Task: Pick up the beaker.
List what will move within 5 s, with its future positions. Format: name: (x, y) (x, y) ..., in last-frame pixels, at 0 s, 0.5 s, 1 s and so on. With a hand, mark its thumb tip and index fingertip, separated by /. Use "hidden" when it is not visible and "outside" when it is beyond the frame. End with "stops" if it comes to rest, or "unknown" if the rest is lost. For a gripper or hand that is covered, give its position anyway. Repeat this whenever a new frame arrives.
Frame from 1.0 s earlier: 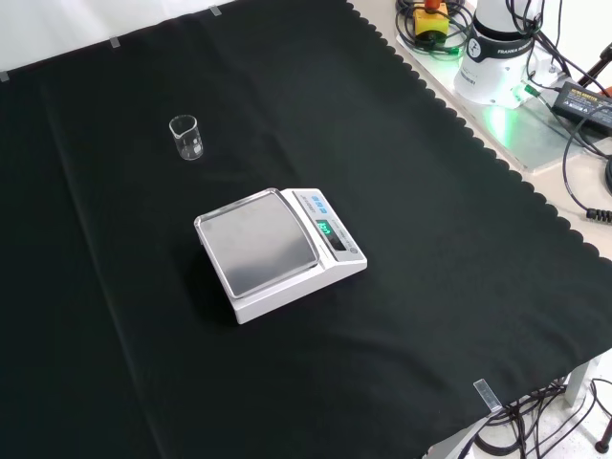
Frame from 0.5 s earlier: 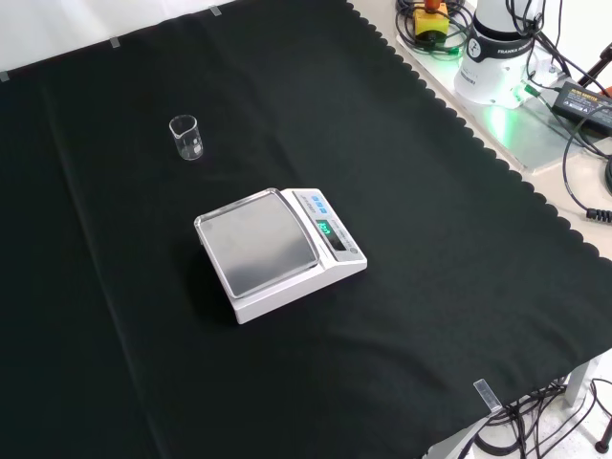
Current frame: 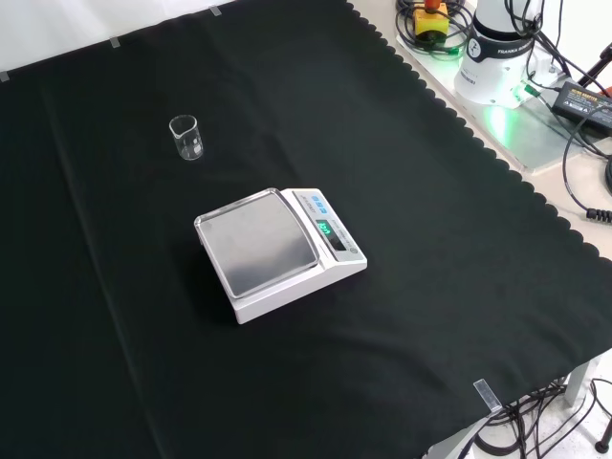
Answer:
white robot hand: outside outside outside outside (214, 22)/(144, 1) (225, 79)/(146, 67) (223, 101)/(143, 89) (214, 120)/(135, 106) (199, 127)/(125, 111) (193, 118)/(125, 102) (206, 111)/(139, 99)

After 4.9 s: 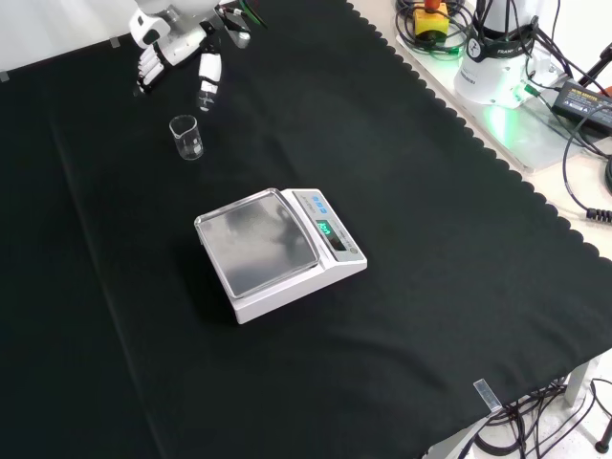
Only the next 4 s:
small glass beaker: (186, 138) (186, 138) (186, 138) (189, 138) (192, 140) (195, 137) (197, 129) (199, 120) (200, 115)
white robot hand: (204, 110)/(138, 97) (213, 116)/(146, 110) (218, 129)/(151, 123) (220, 138)/(158, 133) (220, 145)/(167, 141) (219, 146)/(173, 143) (217, 139)/(177, 135) (215, 132)/(180, 126) (214, 128)/(182, 121)

